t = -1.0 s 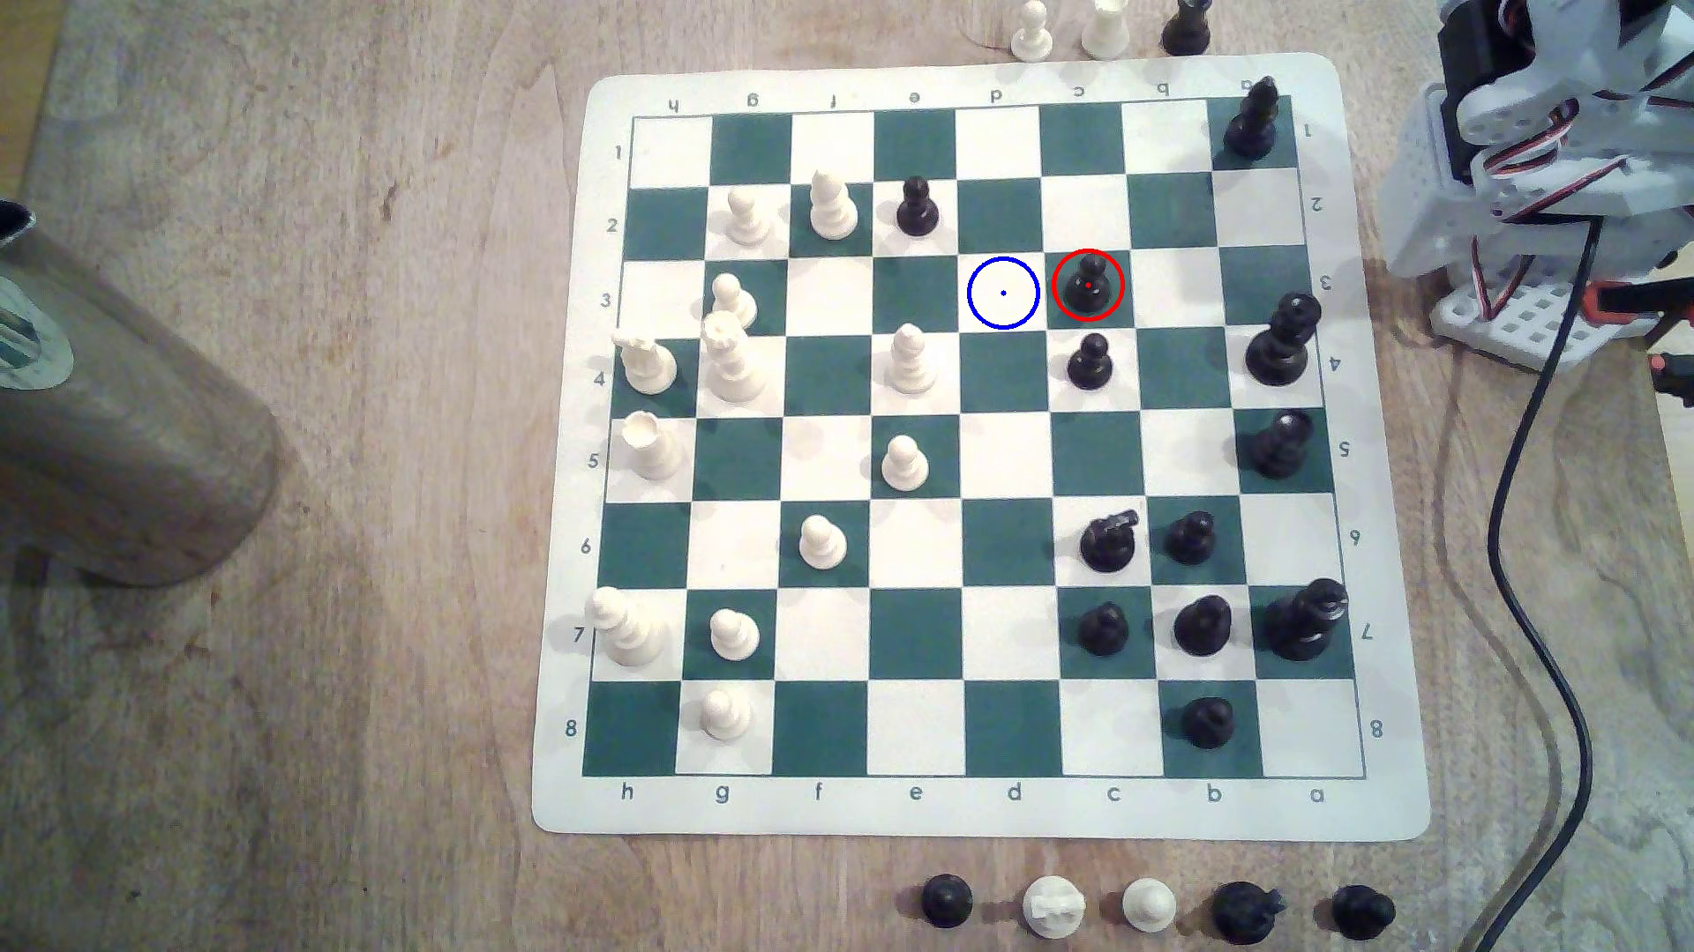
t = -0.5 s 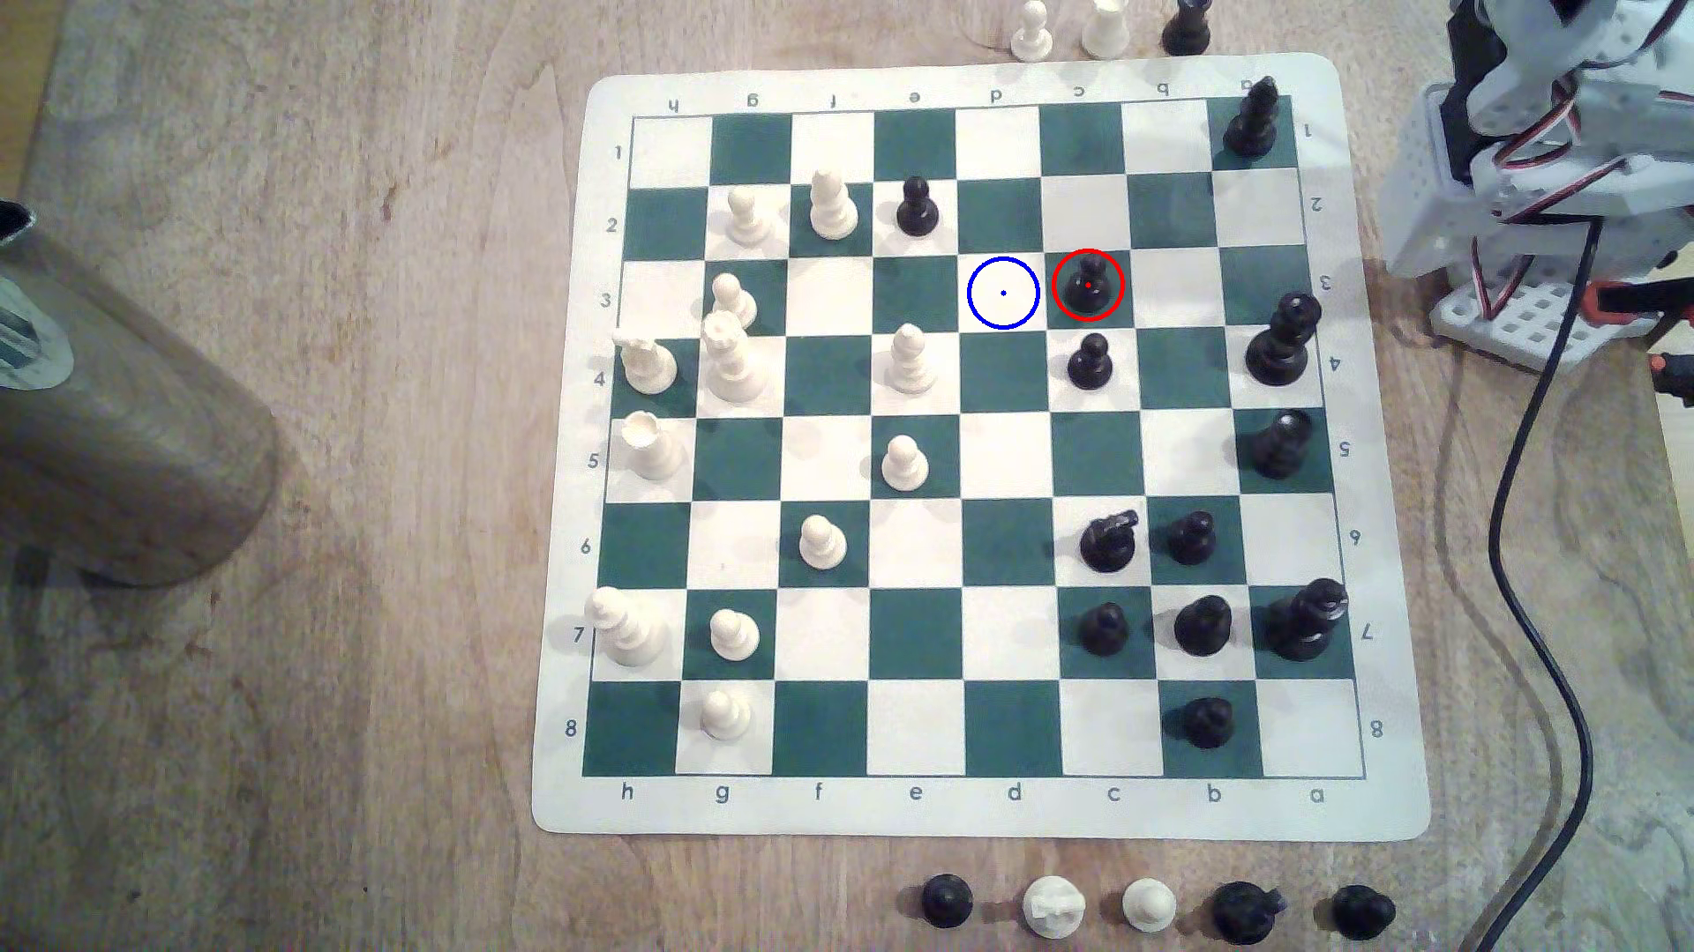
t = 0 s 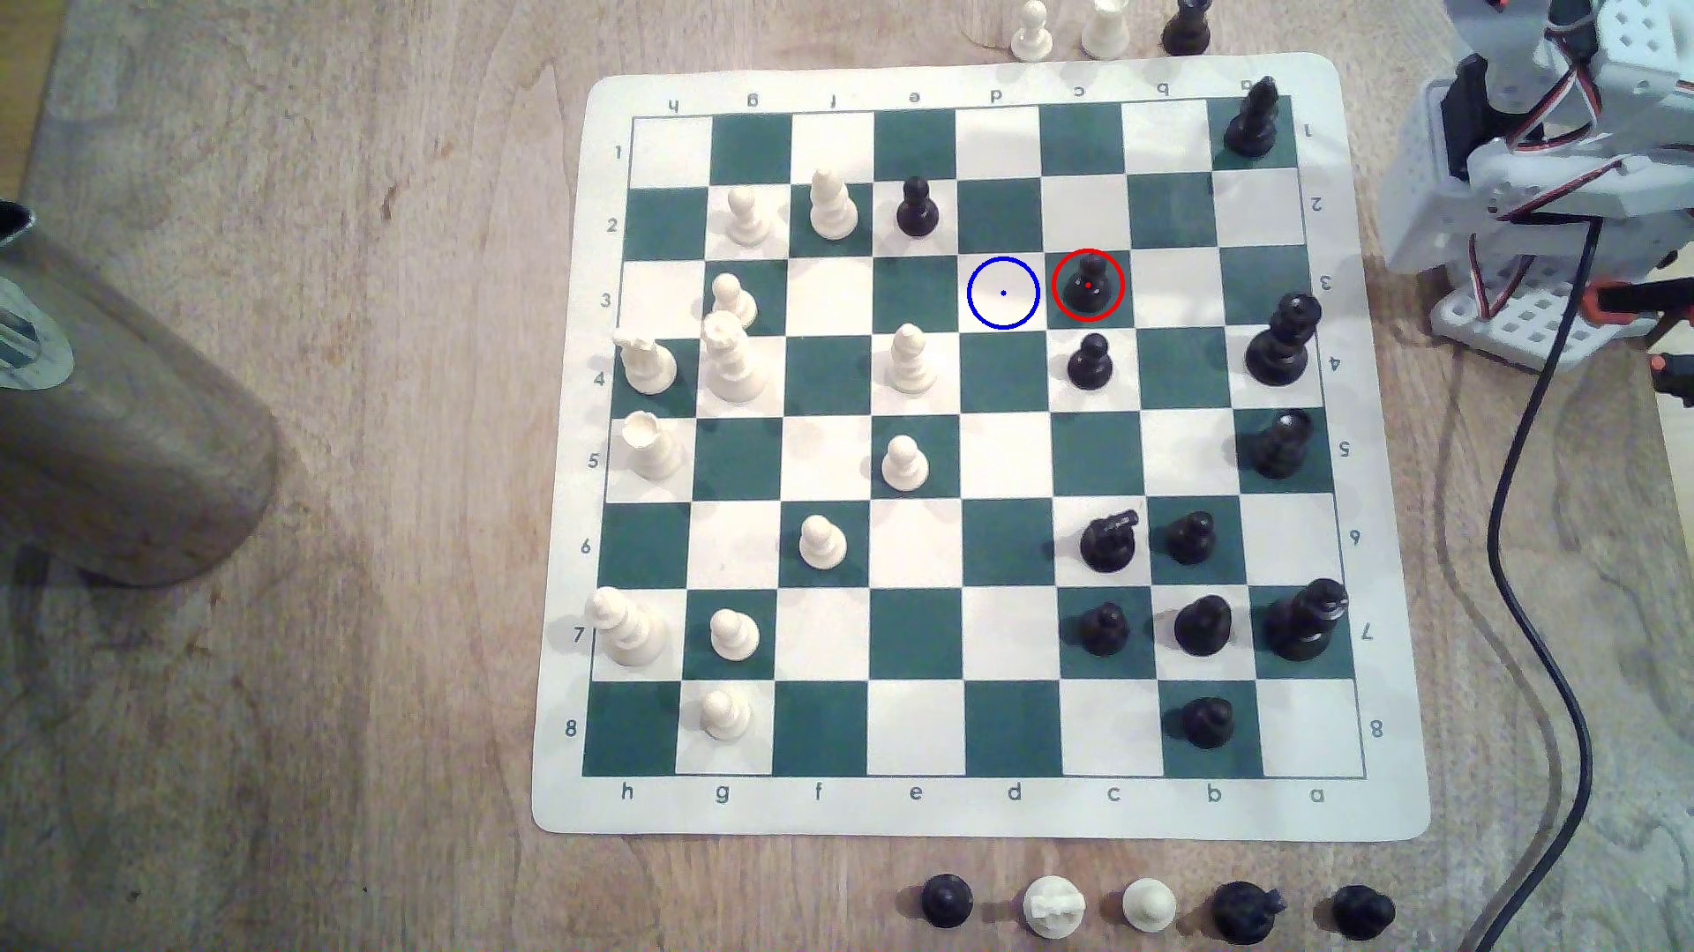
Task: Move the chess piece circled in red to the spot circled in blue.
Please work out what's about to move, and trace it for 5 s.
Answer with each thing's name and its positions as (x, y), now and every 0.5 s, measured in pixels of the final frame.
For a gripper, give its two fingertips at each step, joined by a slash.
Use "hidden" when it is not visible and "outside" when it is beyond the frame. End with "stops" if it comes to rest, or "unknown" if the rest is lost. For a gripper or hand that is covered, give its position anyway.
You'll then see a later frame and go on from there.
black pawn: (1088, 283) (1088, 283) (1088, 283) (1088, 283) (1088, 283) (1088, 283) (1088, 283) (1090, 283) (1091, 272) (1092, 255) (1082, 246)
gripper: outside outside (1047, 38)/(1045, 50) (1070, 142)/(1060, 166) (1085, 209)/(1073, 241) (1077, 225)/(1064, 259) (1073, 246)/(1062, 275) (1074, 265)/(1062, 293) (1067, 271)/(1057, 296) (1068, 270)/(1063, 283) (1053, 230)/(1049, 243)

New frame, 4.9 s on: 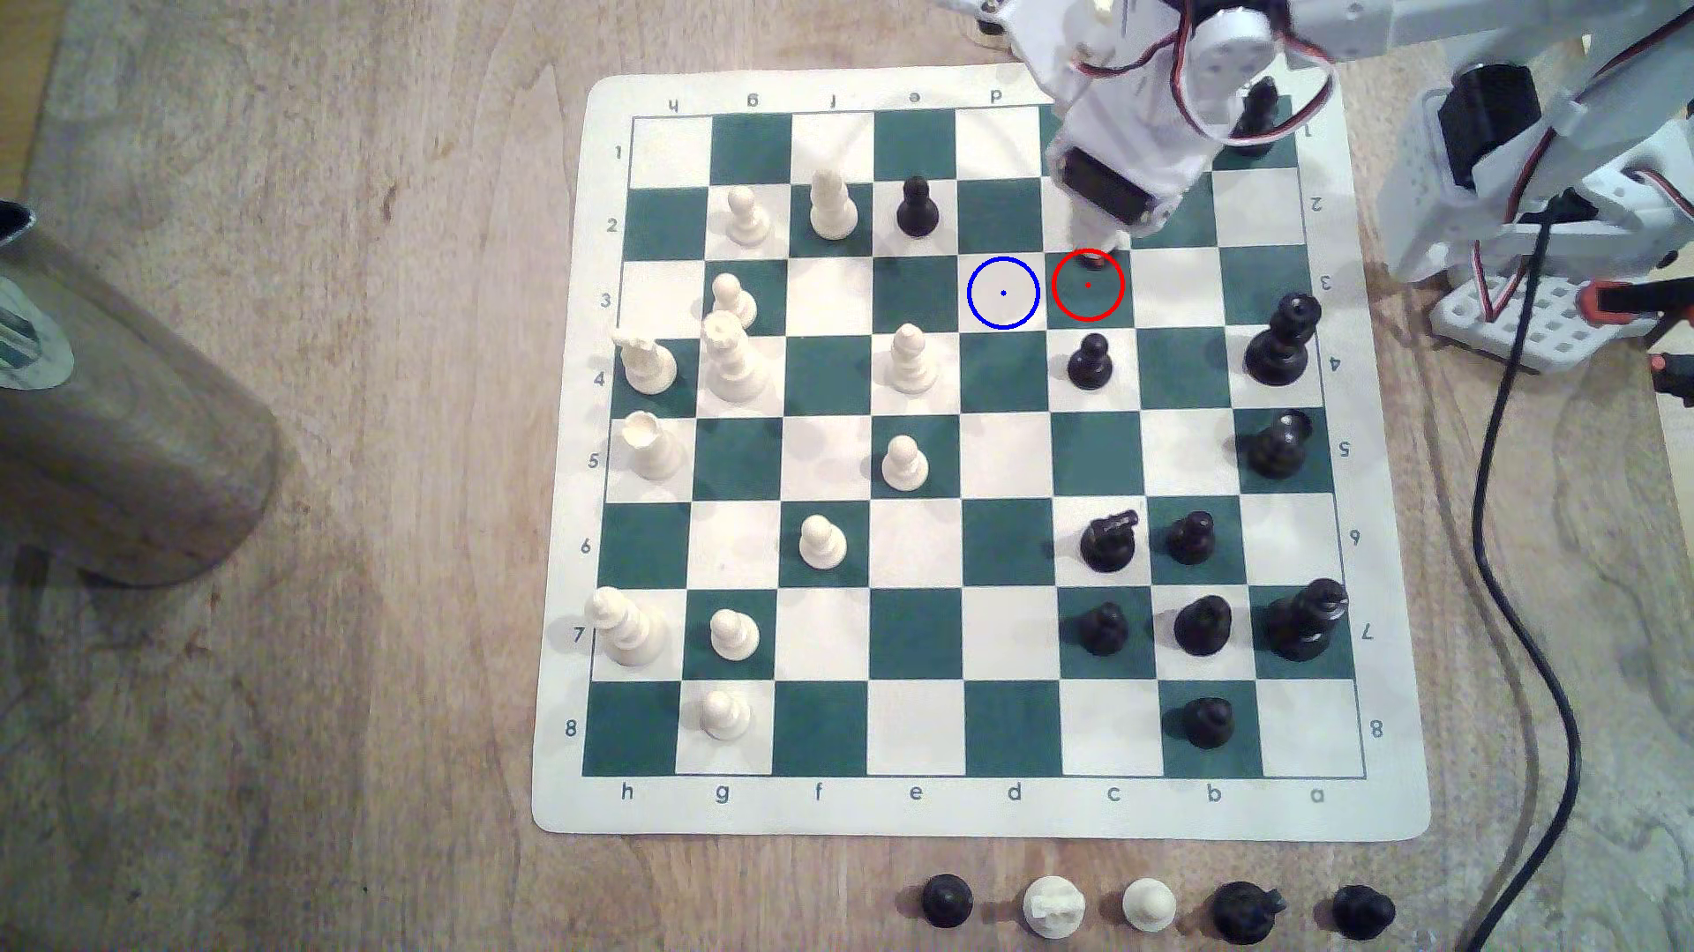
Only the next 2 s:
black pawn: (1093, 241) (1039, 265) (1005, 282) stops
gripper: (1074, 224)/(1070, 238) (997, 260)/(993, 273) (989, 274)/(985, 286) (989, 274)/(985, 286) (975, 275)/(971, 288)

